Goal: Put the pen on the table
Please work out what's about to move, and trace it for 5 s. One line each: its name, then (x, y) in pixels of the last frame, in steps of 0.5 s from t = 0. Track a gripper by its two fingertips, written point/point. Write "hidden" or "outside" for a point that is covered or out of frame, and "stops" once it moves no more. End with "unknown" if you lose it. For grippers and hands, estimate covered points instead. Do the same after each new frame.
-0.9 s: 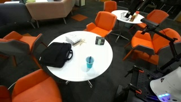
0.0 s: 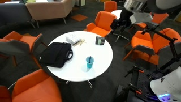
dark pen: (90, 61) (90, 61) (90, 61) (90, 61) (90, 61) (90, 61) (90, 61) (89, 61) (89, 61) (89, 59) (101, 53)
gripper: (121, 31)/(112, 33) (110, 49)/(100, 48) (103, 54)/(95, 53) (97, 56)/(90, 56) (93, 58)/(87, 58) (92, 58)/(88, 58) (92, 59)/(88, 59) (90, 59)/(89, 59) (89, 59)/(89, 59) (89, 54)/(89, 54) (102, 48)/(101, 48)

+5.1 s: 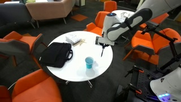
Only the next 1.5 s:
dark pen: (102, 52) (105, 56) (102, 55) (98, 54)
gripper: (103, 48)/(103, 48) (106, 53)/(106, 53) (105, 53)/(104, 52) (106, 49)/(100, 48)

